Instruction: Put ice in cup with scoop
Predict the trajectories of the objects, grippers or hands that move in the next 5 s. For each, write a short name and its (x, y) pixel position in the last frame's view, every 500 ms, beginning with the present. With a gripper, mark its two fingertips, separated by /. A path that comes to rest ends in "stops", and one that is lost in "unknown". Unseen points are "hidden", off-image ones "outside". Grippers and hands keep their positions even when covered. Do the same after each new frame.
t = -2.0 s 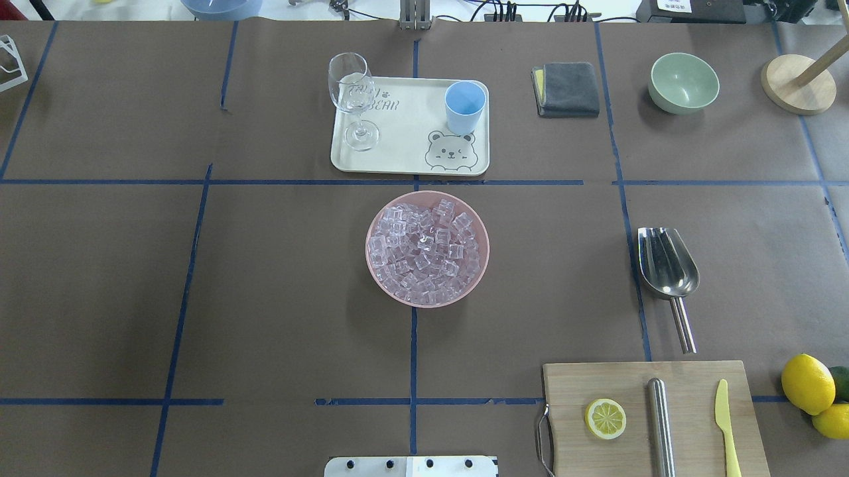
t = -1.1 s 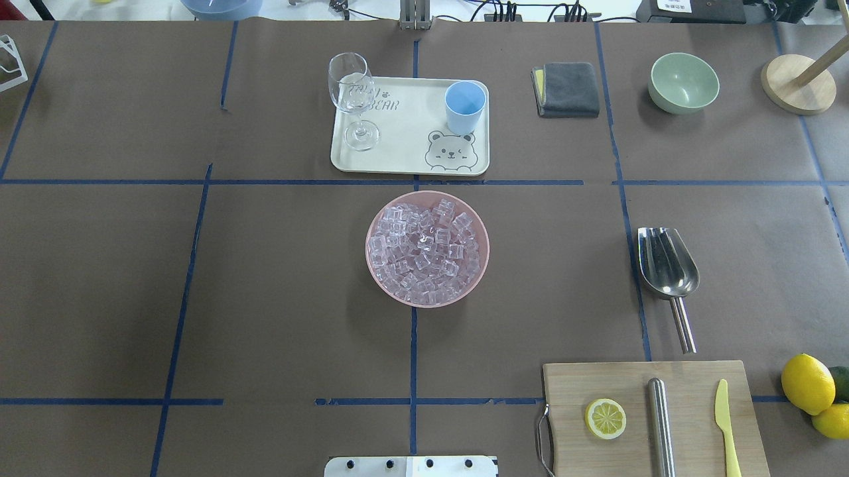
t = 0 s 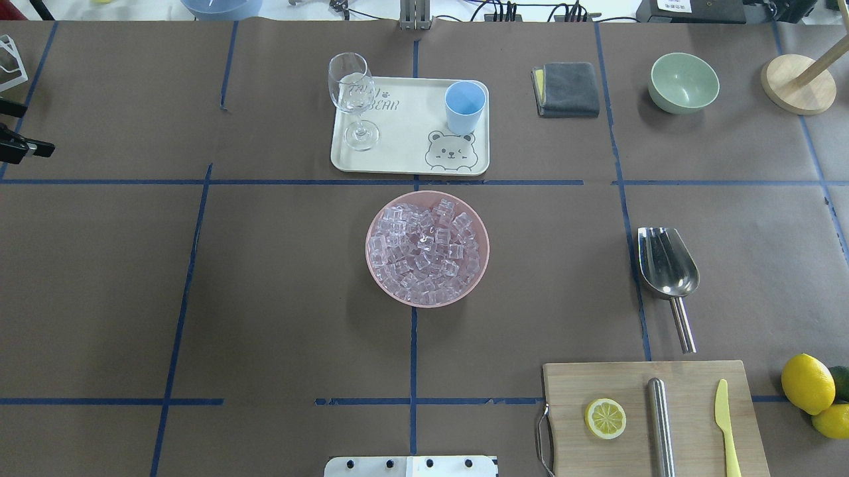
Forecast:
robot's left gripper: (25, 113)/(50, 150) (84, 111)/(103, 152) (193, 141)/(211, 183) (233, 150)/(249, 195) (278, 182)/(288, 229) (293, 186)/(302, 234) (294, 193)/(300, 242) (300, 204)/(306, 254) (304, 208)/(310, 257) stops
robot's right gripper: outside (841, 176)/outside (826, 178)/outside (803, 188)/(846, 180) (755, 206)/(802, 204) (714, 228)/(765, 226) (663, 266)/(717, 272) (662, 293)/(716, 302) (651, 314)/(705, 319) (652, 319)/(706, 321) (651, 322)/(704, 324)

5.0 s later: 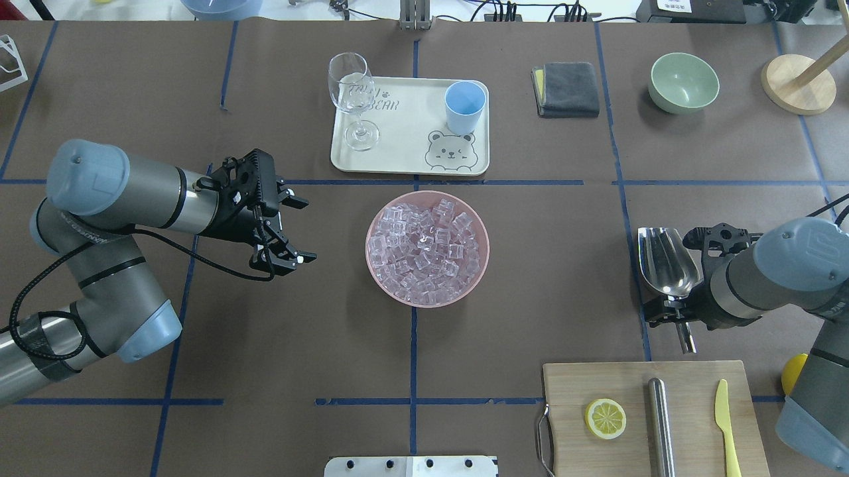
metal scoop: (669, 276) (669, 276) (669, 276) (673, 270) (694, 241) (706, 199) (718, 162) (715, 152) (687, 160) (651, 164) (639, 168)
robot's left gripper: (306, 208)/(312, 257) (306, 208)/(313, 257) (307, 208)/(314, 257) (306, 208)/(312, 257) (307, 208)/(313, 257) (307, 208)/(313, 257) (307, 208)/(314, 257) (307, 208)/(314, 257) (307, 209)/(313, 258) (314, 221)/(320, 269) (330, 229)/(333, 278)
robot's right gripper: (651, 322)/(704, 325) (643, 329)/(692, 332) (651, 331)/(691, 334) (667, 333)/(678, 334) (683, 303)/(695, 304) (698, 271)/(709, 272) (721, 238)/(731, 234) (730, 226)/(740, 219) (723, 220)/(732, 210) (702, 224)/(708, 213) (700, 218)/(706, 206)

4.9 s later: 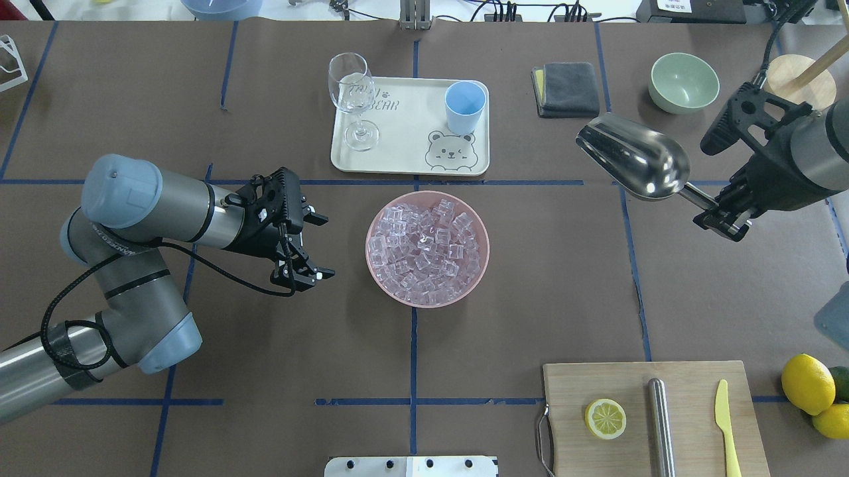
metal scoop: (645, 166) (620, 176) (597, 182) (575, 188) (562, 196) (550, 198) (540, 200) (522, 207) (516, 215) (510, 223) (503, 231)
robot's left gripper: (328, 227)/(332, 276) (342, 237)/(342, 286) (351, 237)/(350, 285) (353, 236)/(352, 283) (363, 232)/(365, 279) (361, 230)/(364, 276) stops
robot's right gripper: (699, 220)/(705, 209) (687, 222)/(692, 210) (660, 223)/(664, 211) (644, 222)/(647, 209) (636, 227)/(638, 214) (625, 226)/(627, 212) (615, 213)/(616, 200) (586, 206)/(586, 192) (584, 210)/(582, 196) (579, 213)/(576, 200) (568, 215)/(566, 201)

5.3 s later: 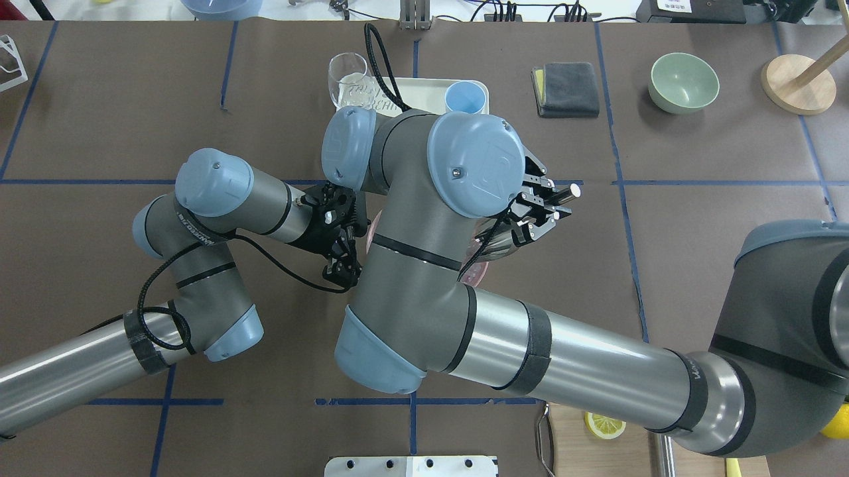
metal scoop: (499, 236) (492, 238) (480, 238) (469, 238) (461, 234) (456, 230) (455, 227) (454, 224) stops
pink bowl of ice: (427, 249) (427, 249) (428, 248) (428, 245) (428, 243) (429, 240) (431, 238) (433, 237) stops
robot's left gripper: (367, 228)/(370, 274) (368, 227)/(370, 274) (368, 226)/(371, 273) (368, 226)/(371, 272) (367, 223)/(370, 270) (365, 219)/(369, 265) (364, 215)/(368, 262) (364, 213)/(368, 260) (365, 212)/(368, 259) (364, 206)/(368, 253) (364, 203)/(368, 251)
robot's right gripper: (565, 214)/(563, 200) (558, 215)/(556, 202) (548, 216)/(545, 203) (538, 216)/(535, 203) (532, 213)/(528, 201) (526, 211)/(523, 200) (526, 206)/(523, 195) (533, 210)/(531, 199) (534, 214)/(532, 203) (521, 219)/(519, 208) (519, 223)/(517, 213)

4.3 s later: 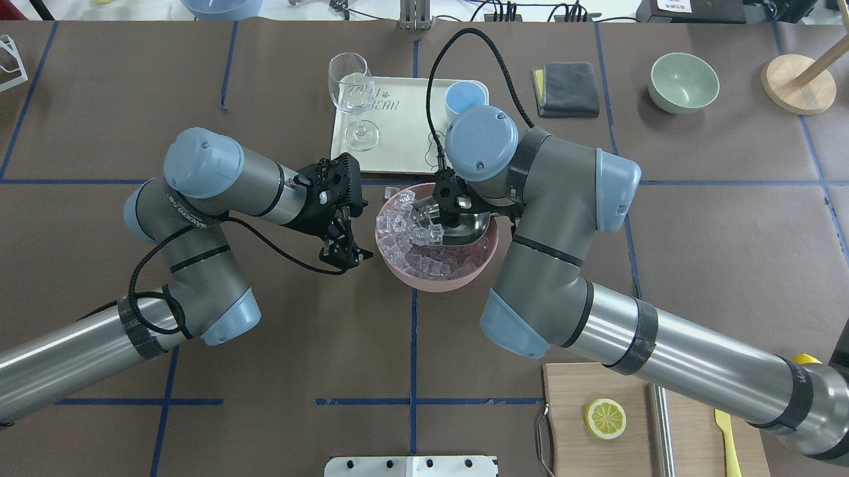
metal scoop: (454, 220) (454, 219) (454, 218) (454, 213) (459, 201) (472, 172) (492, 139) (516, 112) (532, 98) (552, 85) (574, 63)
clear ice cube: (391, 193) (382, 188) (374, 182) stops
robot's left gripper: (365, 209)/(368, 256) (363, 203)/(367, 251) (363, 203)/(367, 250) (363, 203)/(367, 250) (361, 201)/(365, 248) (348, 200)/(353, 247) (321, 195)/(329, 242) (283, 153)/(296, 200) (245, 150)/(259, 196) (210, 143)/(226, 185) (131, 115)/(156, 153)
robot's right gripper: (525, 217)/(523, 207) (518, 221)/(517, 210) (519, 226)/(517, 215) (518, 222)/(516, 212) (516, 216)/(515, 205) (525, 196)/(524, 185) (551, 165)/(551, 154) (579, 142)/(580, 131) (588, 134)/(589, 123) (615, 128)/(618, 117) (635, 115)/(639, 104)

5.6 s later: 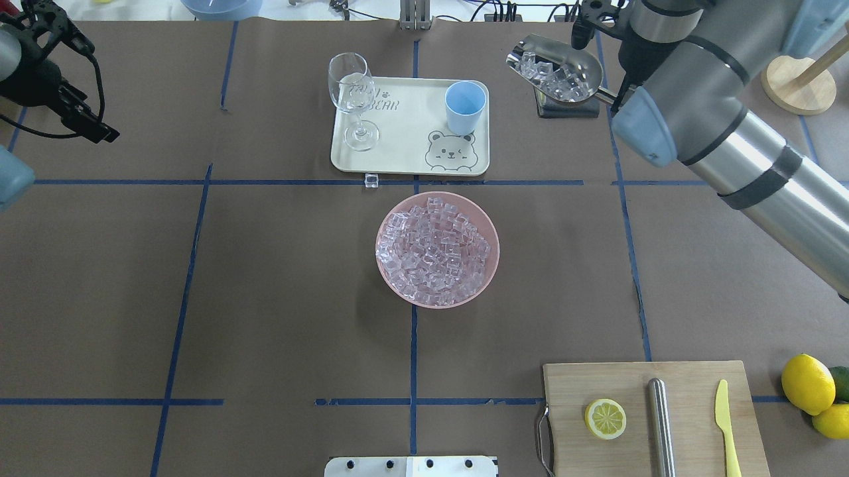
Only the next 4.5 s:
metal scoop: (566, 76) (541, 88) (525, 91) hidden hidden hidden (531, 100) (539, 90) (606, 32) (706, 60)
robot's left gripper: (85, 103)/(114, 138) (74, 102)/(104, 137) (74, 101)/(103, 137) (74, 101)/(103, 137) (75, 101)/(104, 137) (76, 100)/(105, 137) (76, 101)/(104, 137) (75, 101)/(104, 137) (66, 95)/(97, 131) (56, 99)/(87, 134)
robot's right gripper: (619, 126)/(624, 117) (590, 134)/(595, 125) (574, 128)/(579, 119) (573, 116)/(578, 107) (574, 122)/(579, 112) (582, 121)/(587, 112) (586, 118)/(591, 108) (607, 96)/(613, 86) (681, 73)/(689, 65) (765, 117)/(774, 110)

